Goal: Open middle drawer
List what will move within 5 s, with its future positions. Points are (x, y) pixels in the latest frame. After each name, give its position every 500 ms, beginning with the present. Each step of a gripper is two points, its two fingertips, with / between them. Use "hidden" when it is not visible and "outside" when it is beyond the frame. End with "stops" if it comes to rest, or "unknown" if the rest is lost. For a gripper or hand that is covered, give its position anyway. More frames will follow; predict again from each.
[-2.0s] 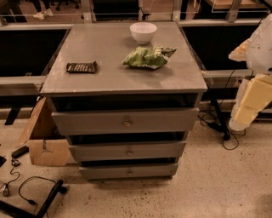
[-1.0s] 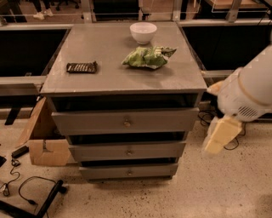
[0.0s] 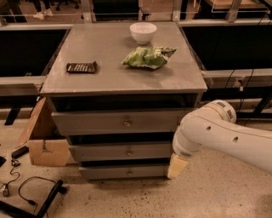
gray drawer with knob: (128, 148) (128, 148) (128, 148) (128, 148) (128, 148) (128, 148) (128, 148) (128, 149) (128, 152) (128, 154) (128, 155)
robot gripper: (171, 179)/(170, 170) (169, 179)/(168, 171) (167, 180)/(166, 171) (165, 179)/(164, 171) (161, 176)/(160, 168) (159, 173)/(158, 165) (159, 172)/(158, 164) (160, 169)/(159, 162) (161, 168)/(160, 161) (162, 170)/(161, 163) (163, 171)/(162, 164)

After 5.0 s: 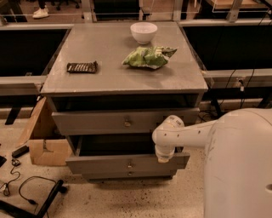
gray drawer with knob: (128, 155) (128, 157) (128, 159) (128, 160) (128, 161) (128, 161) (128, 161) (128, 161) (128, 161) (128, 164) (128, 168)
robot gripper: (163, 171)/(162, 164) (165, 175)/(164, 168) (167, 179)/(166, 172) (168, 181)/(167, 174) (169, 182)/(167, 175) (169, 183)/(168, 176) (170, 185)/(168, 177) (169, 192)/(168, 183) (167, 202)/(166, 191) (168, 198)/(167, 190) (169, 199)/(168, 192)

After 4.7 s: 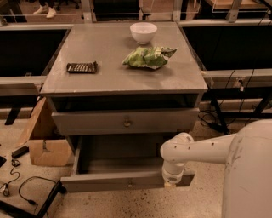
gray drawer with knob: (128, 165) (128, 170) (128, 172) stops
robot gripper: (168, 197)/(167, 189) (170, 200)/(169, 193) (171, 202)/(170, 195) (172, 204)/(171, 197) (171, 204)/(171, 197) (171, 204)/(170, 197) (171, 204)/(170, 197) (171, 204)/(170, 197) (174, 203)/(173, 195) (178, 201)/(176, 191) (182, 199)/(179, 187)

